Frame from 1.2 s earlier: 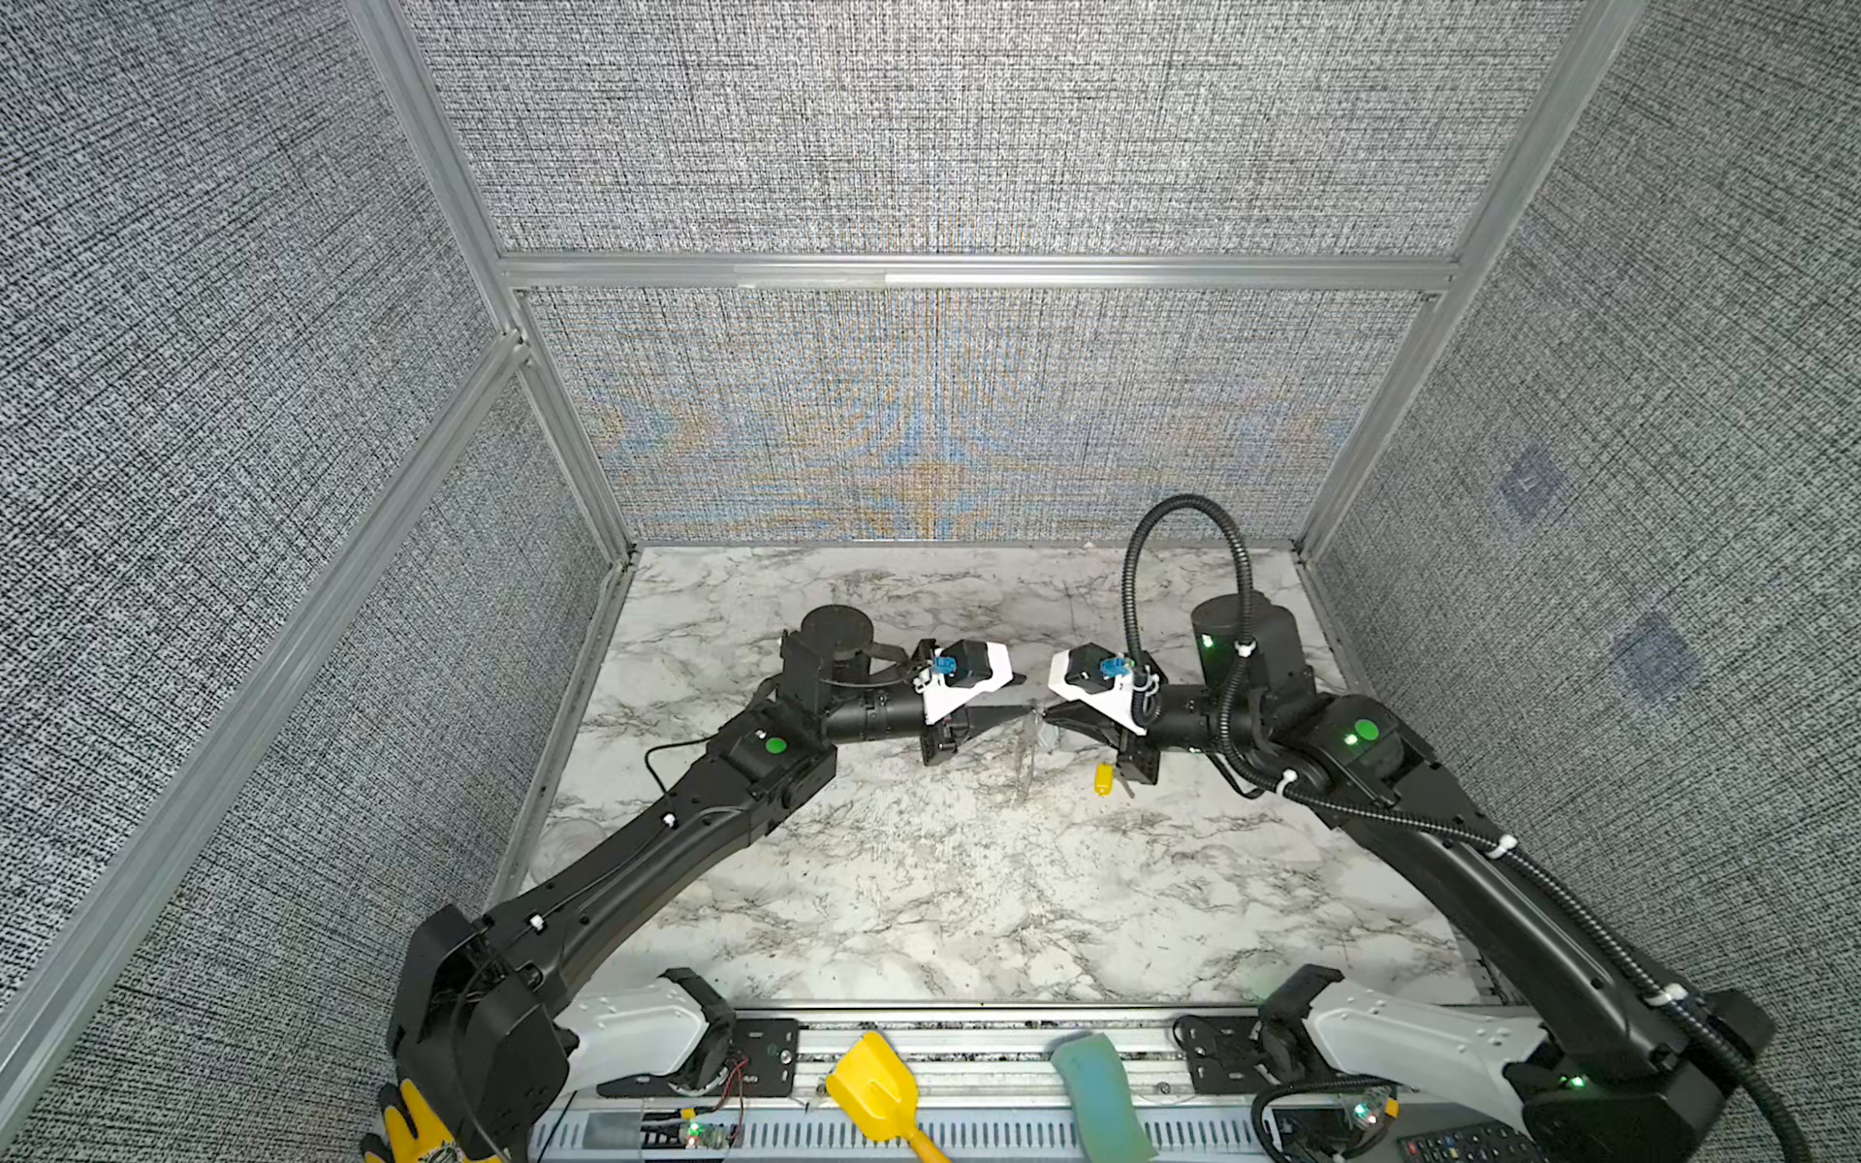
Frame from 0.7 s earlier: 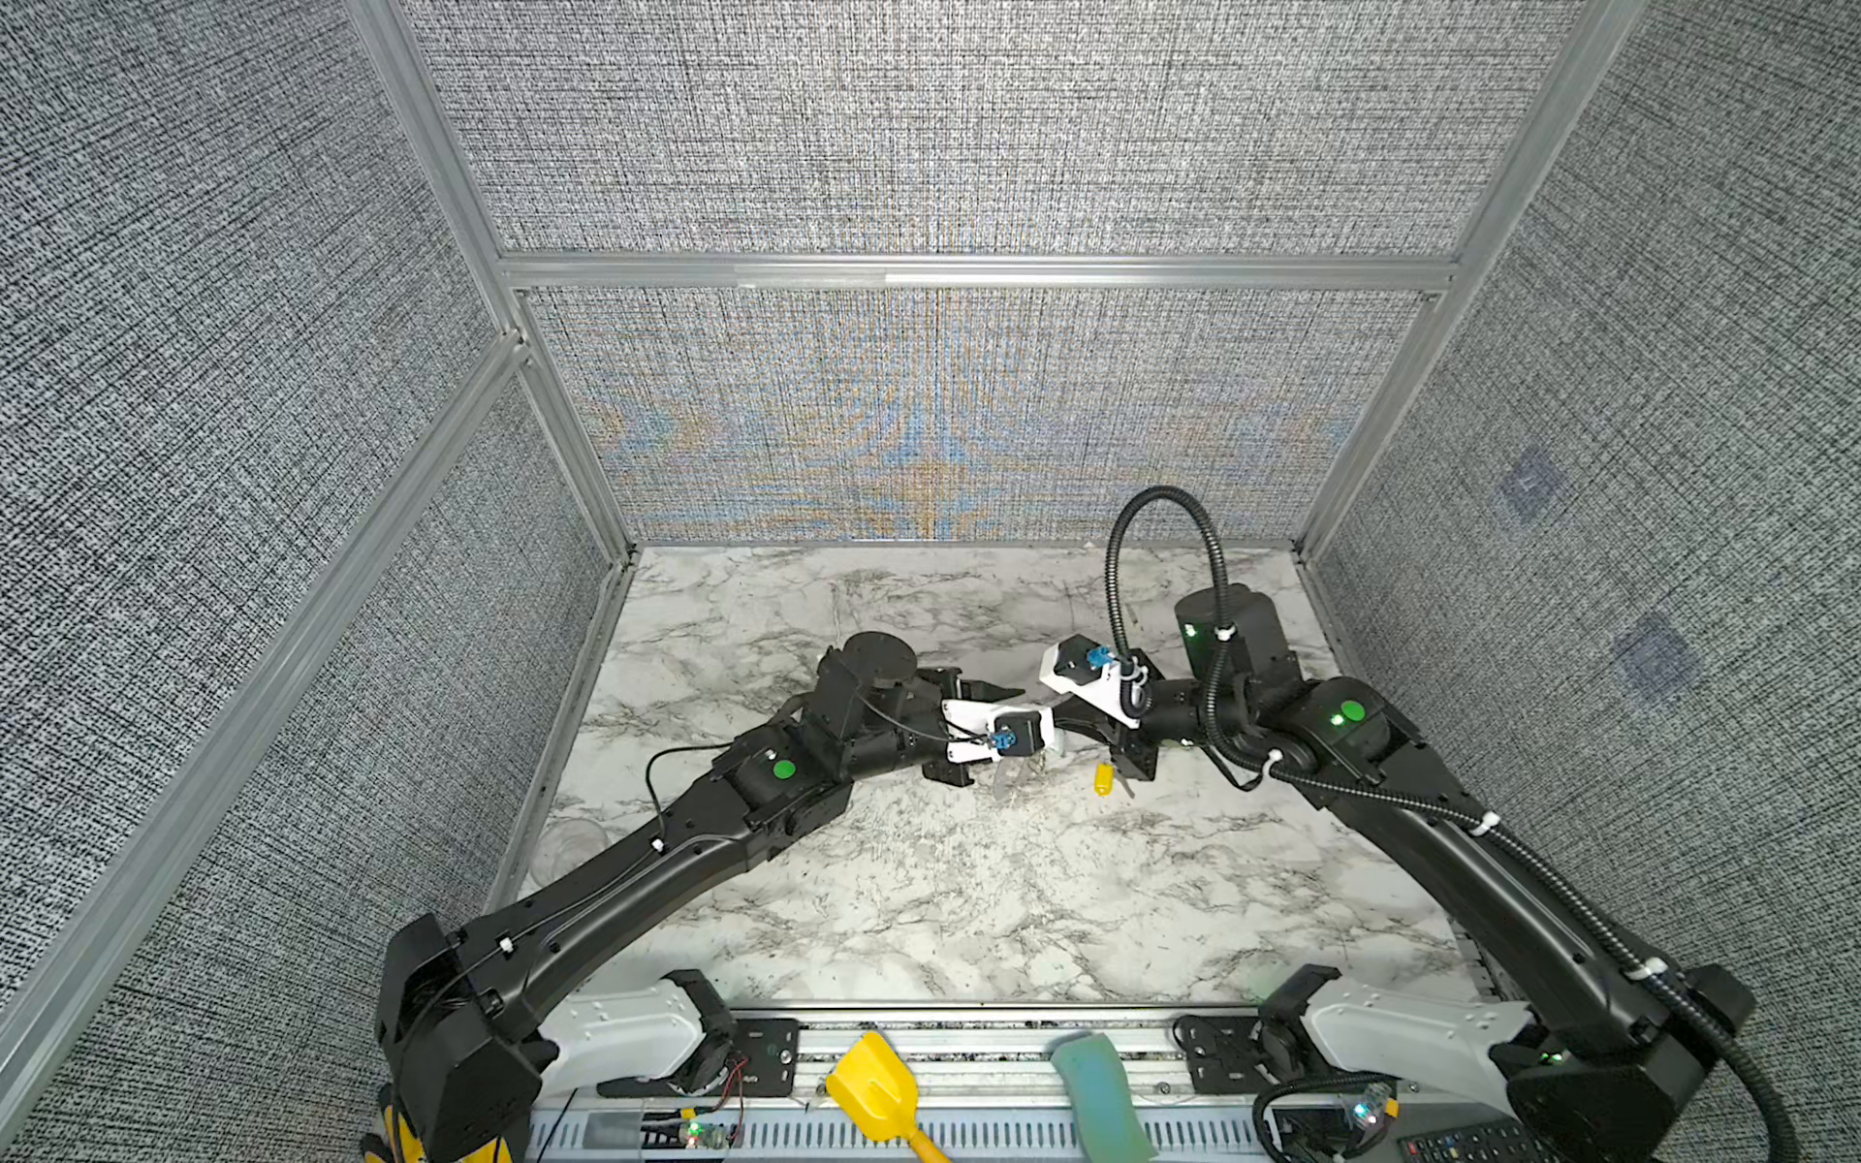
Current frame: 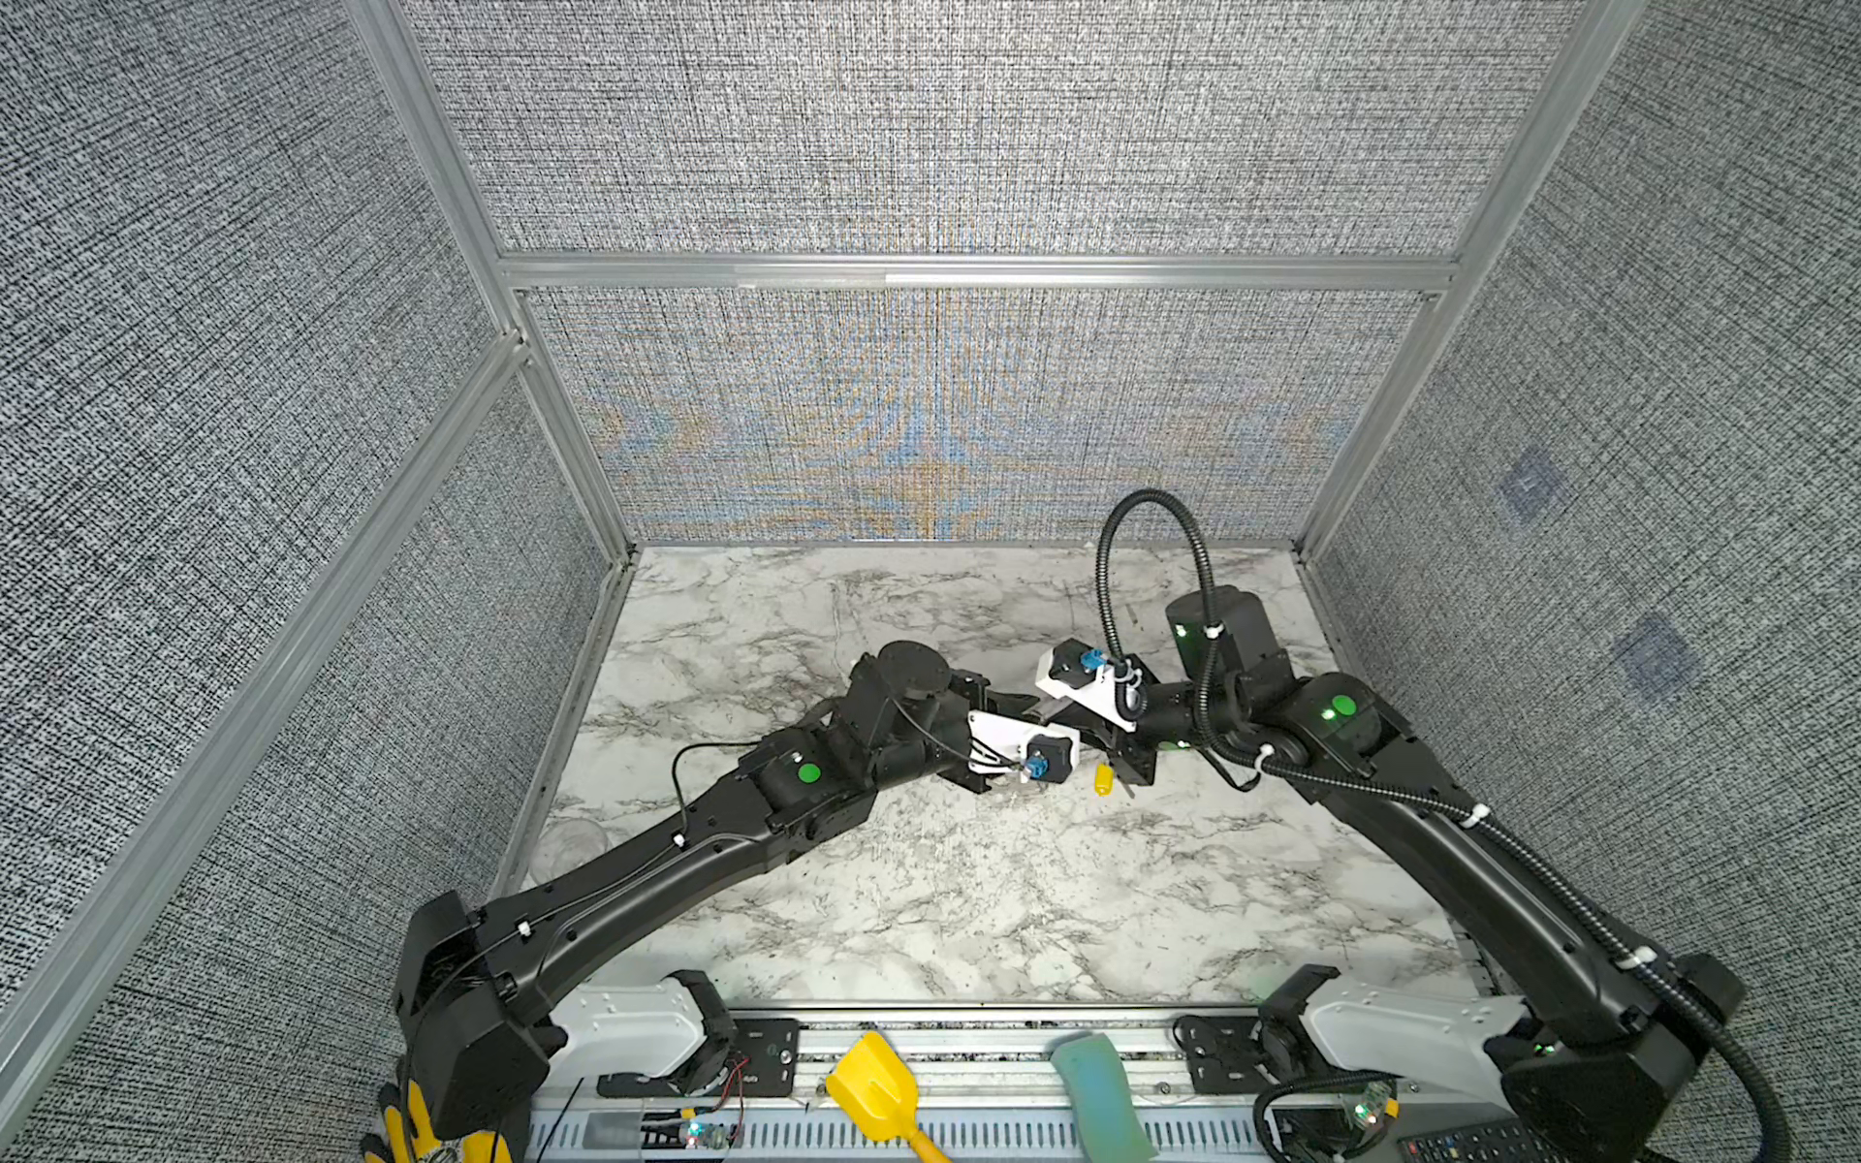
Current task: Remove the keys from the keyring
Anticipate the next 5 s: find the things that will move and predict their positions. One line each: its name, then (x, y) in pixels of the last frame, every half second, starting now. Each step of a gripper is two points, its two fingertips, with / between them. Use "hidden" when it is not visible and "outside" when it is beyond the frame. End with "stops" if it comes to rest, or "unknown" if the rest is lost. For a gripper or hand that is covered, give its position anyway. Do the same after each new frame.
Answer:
flat gray metal keyring plate: hidden hidden hidden (1031, 754) (1024, 745) (1020, 739) (1011, 731) (994, 725) (968, 732) (943, 755) (915, 725)
left gripper: (1041, 701)/(1041, 707) (1046, 708)/(1046, 714) (1050, 720)/(1050, 726) (1048, 723)/(1048, 728) (1042, 711)/(1042, 717) (1039, 700)/(1039, 706) (1030, 688)/(1030, 694) (1006, 678)/(1007, 684) (964, 685)/(966, 691) (926, 704)/(929, 709) (915, 684)/(917, 691)

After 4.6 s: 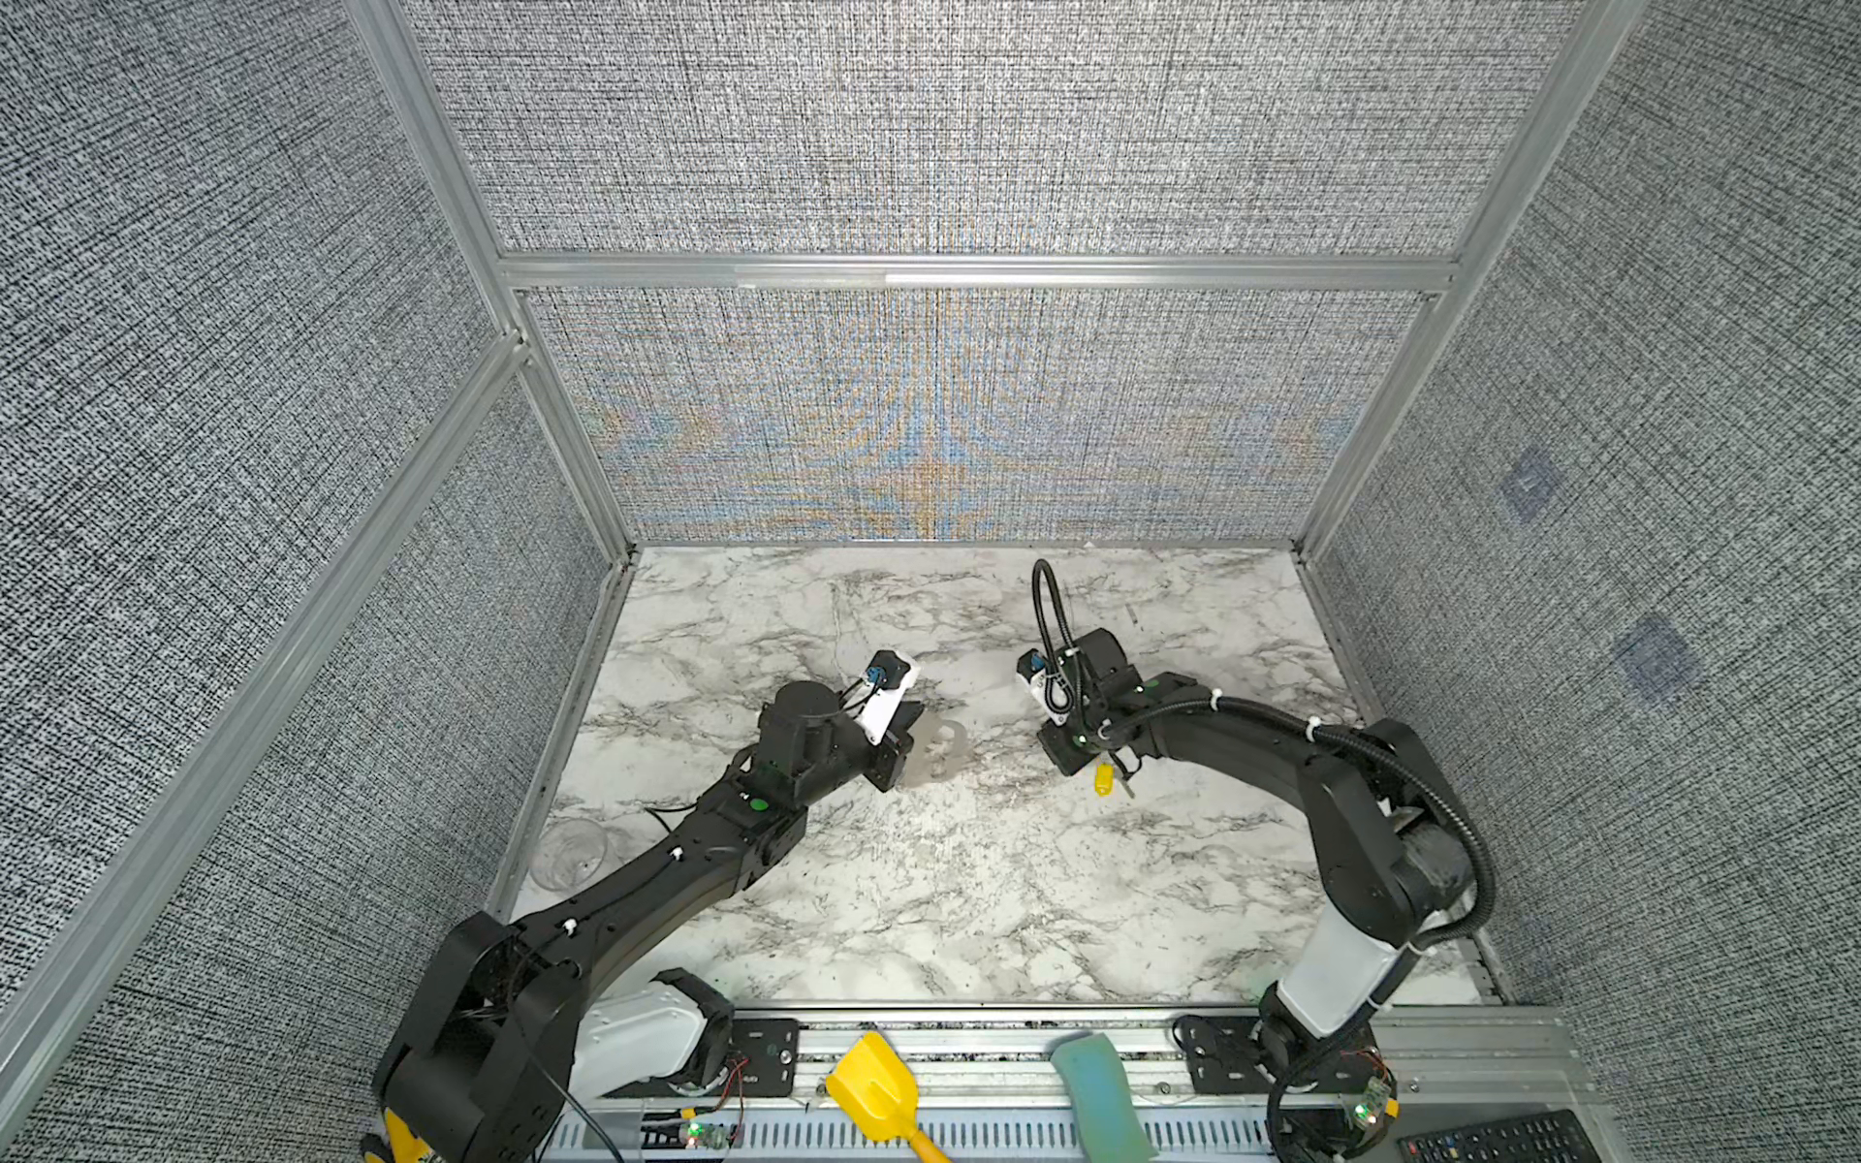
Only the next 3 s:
flat gray metal keyring plate: (936, 756) (911, 721) (898, 708) stops
left gripper: (922, 704)/(925, 709) (914, 681)/(916, 689) (917, 673)/(924, 679) (906, 683)/(922, 663) (795, 712)/(850, 687) (660, 737)/(761, 726) (660, 718)/(756, 709)
right gripper: (1044, 727)/(1041, 733) (1071, 710)/(1066, 720) (1111, 721)/(1111, 741) (1152, 731)/(1155, 764) (1172, 740)/(1176, 745) (1181, 751)/(1187, 712) (1183, 744)/(1189, 701)

